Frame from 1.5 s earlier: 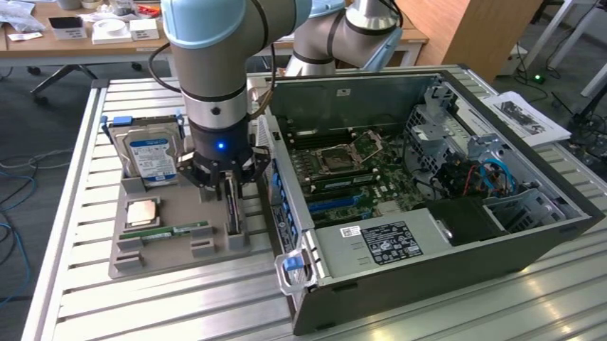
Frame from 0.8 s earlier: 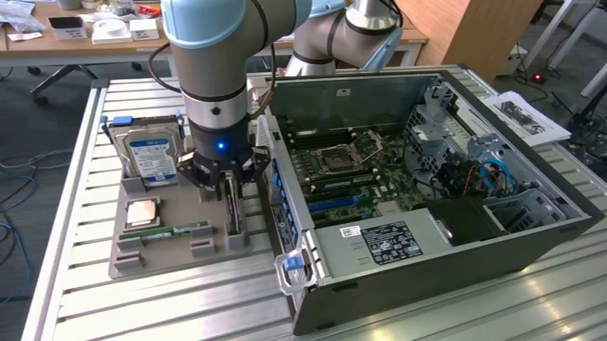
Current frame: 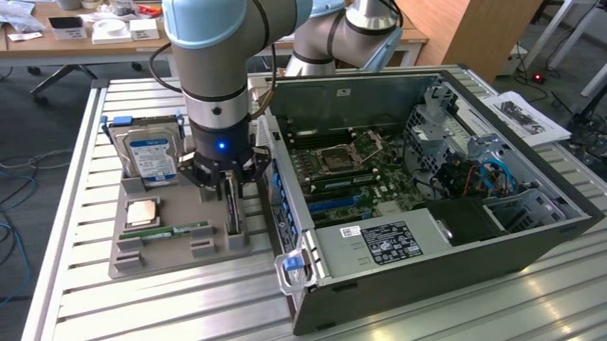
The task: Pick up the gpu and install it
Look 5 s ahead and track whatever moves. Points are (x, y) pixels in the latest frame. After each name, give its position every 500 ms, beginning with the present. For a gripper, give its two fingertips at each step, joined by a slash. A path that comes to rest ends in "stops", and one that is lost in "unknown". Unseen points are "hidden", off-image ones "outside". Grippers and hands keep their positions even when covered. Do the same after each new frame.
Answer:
graphics card: (231, 202) (231, 202) (231, 202) (231, 202) (231, 202) (231, 202) (231, 202) (231, 202) (231, 201) (231, 196) (230, 189)
black two-finger gripper: (220, 199)/(241, 197) (221, 199)/(240, 197) (223, 200)/(238, 198) (224, 200)/(237, 198) (224, 200)/(237, 198) (224, 200)/(237, 198) (224, 200)/(237, 198) (224, 200)/(237, 198) (224, 199)/(237, 197) (224, 194)/(237, 192) (223, 188)/(236, 186)

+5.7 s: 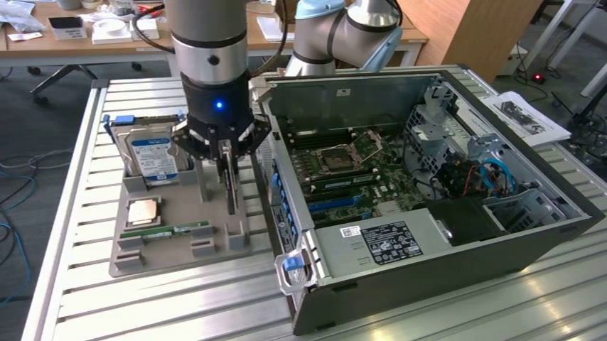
graphics card: (229, 175) (227, 163) (226, 150) (225, 140) (225, 131) (224, 121) (224, 118) (223, 117) stops
black two-finger gripper: (221, 175)/(235, 173) (220, 165)/(235, 163) (218, 153)/(234, 151) (217, 143)/(233, 141) (216, 135)/(232, 133) (215, 127)/(232, 125) (214, 124)/(231, 122) (214, 122)/(231, 120) stops

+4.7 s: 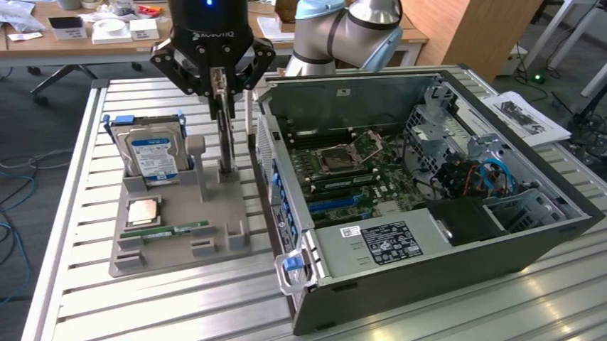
graphics card: (223, 113) (223, 112) (223, 111) (223, 111) (224, 110) (225, 110) (226, 109) (227, 107) (226, 98) (225, 94) (225, 93)
black two-finger gripper: (213, 118)/(231, 117) (213, 118)/(231, 116) (213, 117)/(231, 115) (214, 117)/(232, 115) (214, 117)/(232, 115) (215, 116)/(233, 114) (216, 116)/(234, 114) (217, 114)/(235, 112) (216, 105)/(234, 103) (216, 101)/(234, 99) (216, 99)/(235, 98)

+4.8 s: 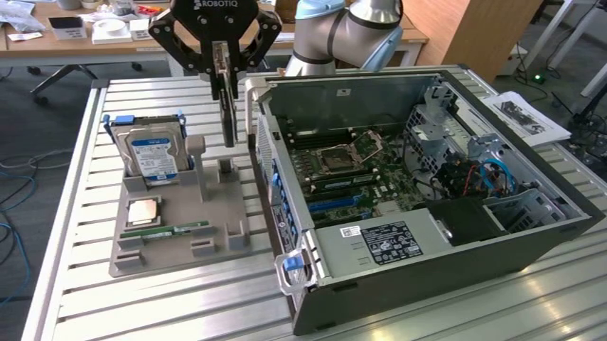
graphics card: (225, 93) (227, 93) (230, 93) (237, 93) (243, 92) (250, 92) (256, 92) (261, 91) (267, 91) (275, 91) (283, 90)
black two-finger gripper: (215, 99)/(234, 98) (217, 99)/(236, 98) (221, 99)/(240, 97) (227, 99)/(246, 97) (233, 98)/(252, 96) (240, 98)/(258, 96) (246, 97)/(264, 96) (250, 97)/(268, 95) (256, 96)/(274, 94) (263, 96)/(281, 94) (270, 96)/(288, 94)

